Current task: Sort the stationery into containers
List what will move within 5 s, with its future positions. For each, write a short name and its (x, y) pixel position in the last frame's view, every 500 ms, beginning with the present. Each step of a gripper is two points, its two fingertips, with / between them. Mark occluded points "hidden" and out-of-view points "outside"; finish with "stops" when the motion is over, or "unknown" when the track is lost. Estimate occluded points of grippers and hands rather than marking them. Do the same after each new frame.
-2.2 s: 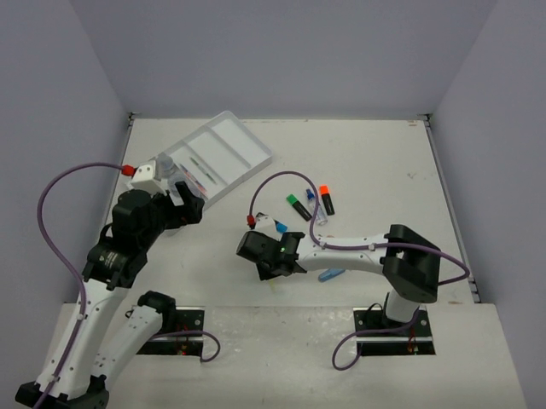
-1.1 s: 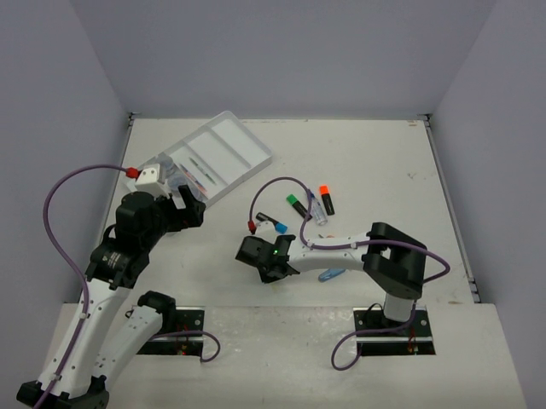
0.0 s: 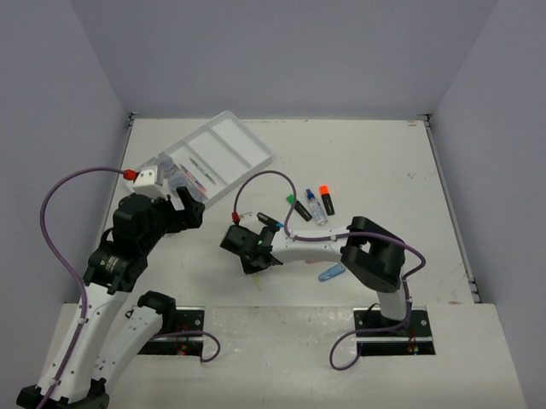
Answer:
yellow pen: (254, 269) (276, 257) (316, 236) (341, 228) (342, 234) (342, 234) (338, 233) (315, 239) (290, 244) (276, 242) (276, 239)
clear cap of yellow pen: (270, 267) (270, 267) (270, 267) (270, 267) hidden hidden hidden (270, 199) (271, 200) (273, 201) (275, 202)
robot's left gripper: (172, 208)/(203, 205) (174, 209)/(204, 204) (225, 231)/(253, 227) (261, 248)/(280, 244) (265, 259)/(278, 256) (266, 262)/(274, 260) (269, 262)/(270, 261) (269, 222)/(270, 222) (271, 199)/(271, 199) (272, 199)/(272, 199) (276, 201)/(276, 201)
robot's right gripper: (251, 268)/(255, 267) (252, 264)/(254, 264) (335, 215)/(337, 215) (340, 230)/(342, 230) (342, 230)/(343, 230) (343, 230)/(345, 230) (344, 229)/(345, 229) (313, 240)/(314, 240) (276, 249)/(277, 248) (274, 242)/(275, 241) (275, 239)/(276, 237)

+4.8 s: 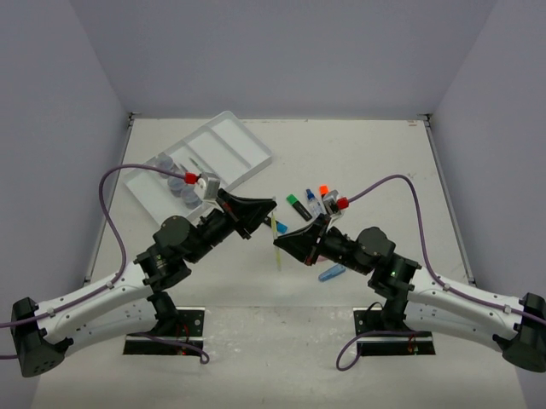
yellow pen: (276, 240) (276, 239) (278, 238) (277, 236) (276, 234) (271, 233) (272, 234) (274, 229) (272, 227) (265, 221) (262, 222)
clear cap of yellow pen: (275, 202) (276, 203) (273, 201) (273, 199) (273, 198) (269, 199) (270, 199) (270, 199) (272, 201) (262, 196) (258, 198)
robot's right gripper: (275, 240)/(276, 239) (275, 238)/(276, 237) (277, 237)/(278, 236) (278, 238)/(279, 237) (275, 234)/(276, 233) (270, 234)/(271, 233) (272, 233)/(273, 232) (273, 229)/(274, 228) (271, 226)/(272, 225) (265, 223)/(265, 221) (258, 225)/(262, 218)

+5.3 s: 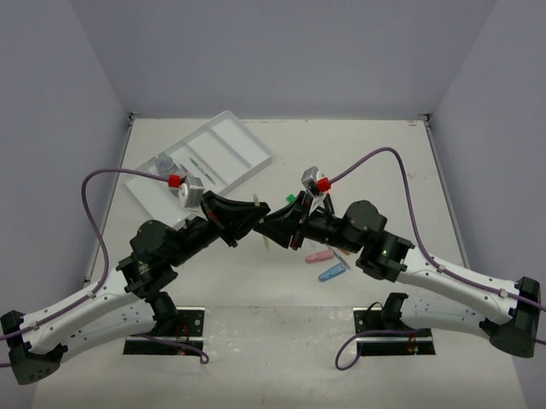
yellow pen: (261, 223) (260, 223) (260, 225) (260, 225) (258, 217) (255, 215) (254, 216) (256, 220) (255, 227) (254, 232) (254, 232)
robot's left gripper: (267, 205)/(268, 206) (260, 196)/(272, 211) (254, 177)/(265, 188) (263, 186)/(266, 188) (265, 187)/(266, 188) (261, 178)/(262, 179) (252, 189)/(258, 191) (233, 185)/(255, 195) (246, 194)/(258, 205) (257, 201)/(264, 208) (264, 206)/(264, 206)
robot's right gripper: (254, 226)/(256, 221) (251, 228)/(252, 227) (252, 230)/(252, 229) (252, 230)/(253, 229) (253, 225)/(254, 224) (246, 212)/(247, 211) (245, 215)/(245, 214) (250, 224)/(251, 223) (248, 234)/(248, 233) (245, 242)/(246, 241) (247, 238)/(247, 236)

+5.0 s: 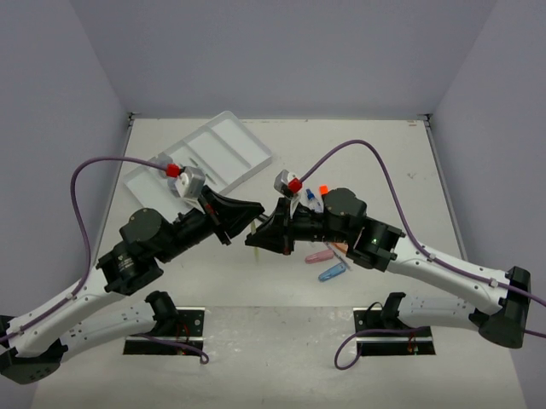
yellow pen: (254, 232) (254, 223) (252, 215) (218, 178) (207, 171) (201, 177) stops
clear cap of yellow pen: hidden (250, 195) (248, 190) hidden hidden hidden (189, 167) stops
robot's left gripper: (263, 206)/(264, 207) (263, 203)/(265, 205) (259, 195)/(260, 195) (203, 149)/(204, 149) (192, 153)/(193, 152) (180, 171)/(198, 157) (160, 147)/(185, 128) (155, 208)/(186, 198) (160, 213)/(191, 207) (164, 213)/(194, 207) (169, 212)/(199, 207)
robot's right gripper: (246, 238)/(247, 237) (247, 226)/(248, 225) (244, 224)/(251, 214) (286, 208)/(311, 199) (292, 211)/(317, 203) (292, 212)/(317, 203) (293, 215)/(319, 205) (308, 230)/(333, 223) (328, 246)/(340, 244) (339, 254)/(344, 252) (337, 254)/(341, 252)

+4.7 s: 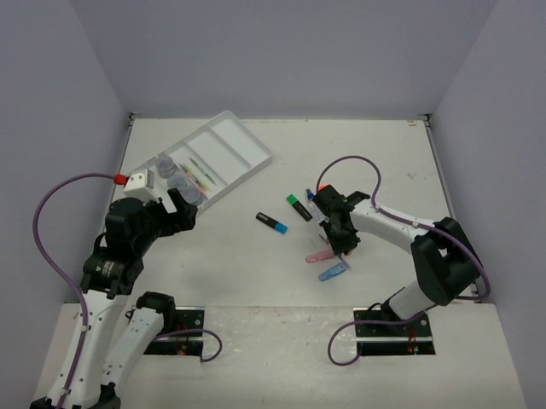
grey-blue pen: (334, 252) (335, 252) (336, 251) (335, 245) (333, 240) (347, 219) (371, 202) stops
robot's left gripper: (165, 213)/(196, 207) (168, 211)/(198, 207) (167, 211)/(197, 206) (167, 210)/(198, 206) (168, 208)/(198, 203) (217, 209)/(243, 205) (279, 235)/(308, 229) (296, 236)/(314, 230) (298, 237)/(307, 234) (301, 239)/(309, 236) (306, 240)/(311, 238)
robot's right gripper: (340, 255)/(345, 253) (335, 253)/(339, 251) (335, 255)/(339, 253) (335, 252)/(339, 250) (335, 250)/(336, 249) (340, 219)/(342, 218) (372, 204)/(374, 204) stops

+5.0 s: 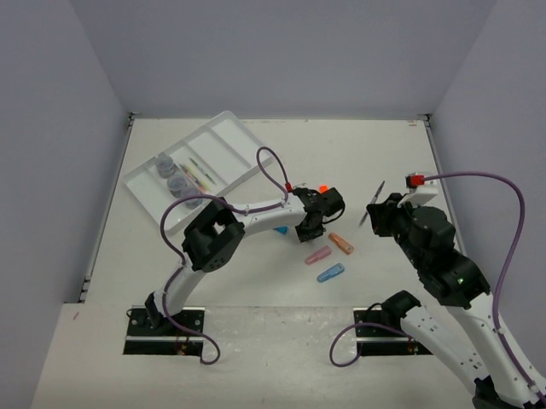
grey-blue pen: (372, 204) (370, 204) (295, 251) (264, 258) (269, 242) (272, 247) (272, 246) (272, 245) (273, 242) (274, 237) (269, 227)
clear cap of grey-blue pen: (311, 242) (311, 243) (278, 210) (269, 207) (270, 212) (268, 211) (270, 213) (270, 214) (271, 215) (273, 215) (266, 204)
robot's left gripper: (306, 240)/(311, 238) (310, 238)/(310, 238) (277, 184)/(277, 184) (267, 199)/(267, 199) (271, 205)/(271, 205) (268, 202)/(268, 202) (271, 205)/(271, 205) (271, 206)/(271, 206) (272, 206)/(272, 206) (274, 207)/(274, 207) (268, 201)/(273, 208)
robot's right gripper: (370, 204)/(372, 204) (368, 205)/(370, 205) (307, 237)/(308, 236) (262, 261)/(263, 260) (267, 243)/(268, 242) (271, 249)/(272, 247) (271, 245)/(272, 244) (271, 248)/(272, 246) (272, 243)/(273, 242) (274, 238)/(275, 237) (271, 228)/(272, 227)

